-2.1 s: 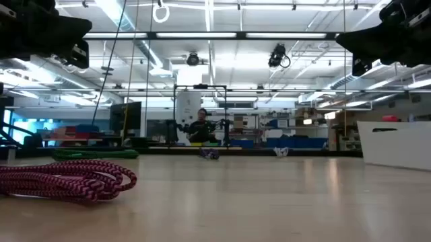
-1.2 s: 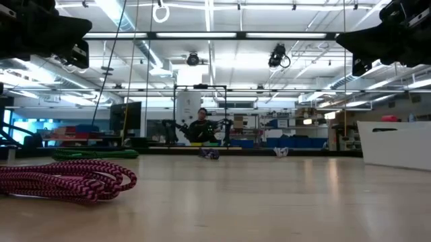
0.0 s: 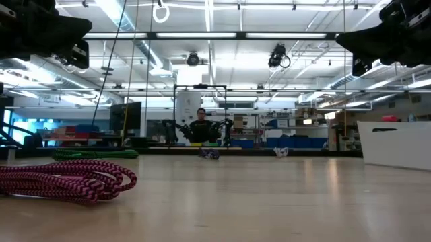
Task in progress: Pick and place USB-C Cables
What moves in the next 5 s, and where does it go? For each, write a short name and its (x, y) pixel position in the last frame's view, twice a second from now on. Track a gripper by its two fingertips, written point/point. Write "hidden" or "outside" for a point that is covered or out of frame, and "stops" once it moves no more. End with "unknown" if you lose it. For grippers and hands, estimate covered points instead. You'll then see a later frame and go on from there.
robot's left gripper: (91, 27)/(90, 26) (91, 27)/(90, 26) (91, 27)/(90, 26) (91, 27)/(90, 26) outside outside (114, 61)/(115, 54) (115, 64)/(118, 61) (91, 104)/(95, 106) (91, 127)/(95, 130) (91, 151)/(93, 157)
robot's right gripper: (336, 40)/(335, 41) (336, 40)/(335, 41) (336, 40)/(335, 41) (336, 40)/(335, 41) (334, 40)/(334, 40) (340, 20)/(339, 21) (342, 5)/(341, 6) outside outside outside outside

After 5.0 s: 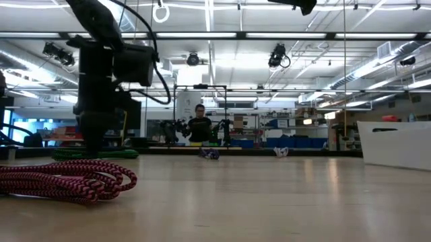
green braided cable: (96, 155) (104, 145) (154, 99) (173, 36) (191, 23) (208, 29) (224, 39) (257, 55) (331, 80) (386, 92) (399, 97)
robot's left gripper: (91, 151)/(93, 157) (92, 159)/(93, 161) (156, 99)/(156, 99) (185, 20)/(185, 18) (201, 17)/(201, 15) (208, 17)/(208, 15) (207, 25)/(207, 19) (200, 34)/(204, 27) (196, 29)/(199, 23) stops
robot's right gripper: outside outside (259, 9)/(260, 20) outside outside outside outside (246, 37)/(247, 37) (320, 80)/(321, 81) (370, 94)/(371, 95) (382, 99)/(386, 101)

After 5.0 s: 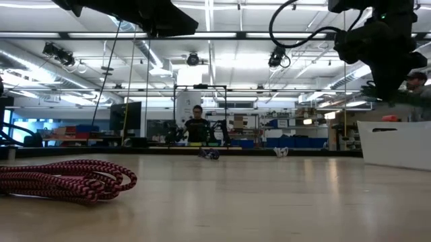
green braided cable: (399, 97) (380, 129) (380, 129) (380, 129) (381, 129) (388, 132) (406, 135) hidden hidden hidden hidden
pink and black braided cable: (67, 182) (67, 182) (67, 182) (67, 182) (67, 182) (67, 182) (67, 182) (67, 182) (67, 182) (71, 180) (81, 176)
robot's left gripper: (196, 32)/(199, 26) (196, 32)/(198, 27) (186, 54)/(189, 54) (174, 89)/(173, 87) (162, 96)/(160, 93) (159, 98)/(158, 96) (159, 98)/(157, 96) (133, 105)/(127, 99) (54, 77)/(19, 56) (55, 130)/outside (21, 170)/outside
robot's right gripper: (382, 99)/(386, 101) (382, 102)/(390, 104) (332, 95)/(337, 97) (288, 67)/(290, 72) (322, 129)/(325, 129) (346, 128)/(349, 127) (358, 127)/(361, 125) (307, 97)/(310, 96) (278, 78)/(280, 80) (283, 77)/(284, 82) (298, 77)/(296, 82)

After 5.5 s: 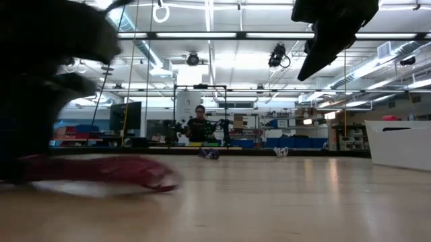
pink and black braided cable: (91, 172) (149, 104) (208, 35) (224, 19) (229, 15) (232, 16) (229, 19) (223, 22) (222, 21) (223, 21) (238, 30)
robot's left gripper: (43, 171)/(21, 176) (148, 124)/(147, 125) (213, 36)/(215, 35) (220, 13)/(222, 12) (232, 9)/(235, 7) (233, 9)/(237, 7) (232, 12)/(235, 10) (219, 19)/(222, 18) (222, 19)/(225, 18) (223, 19)/(227, 17) (219, 20)/(225, 18)
robot's right gripper: (303, 75)/(300, 79) (296, 68)/(292, 73) (278, 32)/(274, 37) outside outside outside outside outside/(239, 13) outside outside (227, 11)/(228, 12)

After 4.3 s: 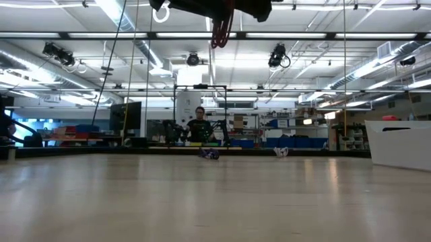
pink and black braided cable: (223, 21) (223, 22) (261, 42) (336, 57) (396, 66) (398, 102) (394, 129) (397, 130) (398, 130) (396, 125) (393, 121)
robot's left gripper: (224, 19)/(227, 17) (222, 20)/(225, 18) (213, 18)/(224, 21) (211, 11)/(222, 20) (212, 15)/(222, 24) (213, 18)/(222, 29) (213, 15)/(222, 26) (212, 11)/(222, 21) (212, 8)/(221, 17) (210, 4)/(219, 14) (210, 4)/(219, 14)
robot's right gripper: outside outside (249, 41)/(249, 41) (331, 76)/(332, 76) (401, 82)/(402, 83) outside (430, 105)/outside (394, 99)/(390, 104) (422, 116)/(413, 117) (424, 144)/(415, 142) (415, 140)/(415, 140)

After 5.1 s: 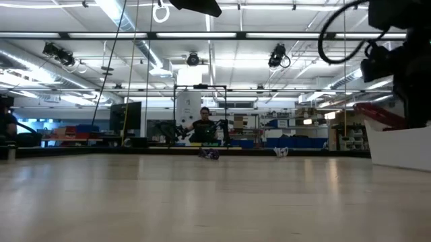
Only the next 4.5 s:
pink and black braided cable: (393, 120) (408, 105) hidden hidden hidden hidden hidden hidden hidden hidden
robot's left gripper: (210, 5)/(219, 14) (210, 4)/(219, 14) (210, 4)/(220, 14) (214, 4)/(222, 14) outside outside (243, 70)/(245, 70) (236, 87)/(238, 87) (227, 96)/(230, 95) (232, 93)/(235, 91)
robot's right gripper: (414, 134)/(413, 134) outside outside outside outside/(345, 2) outside outside outside outside outside

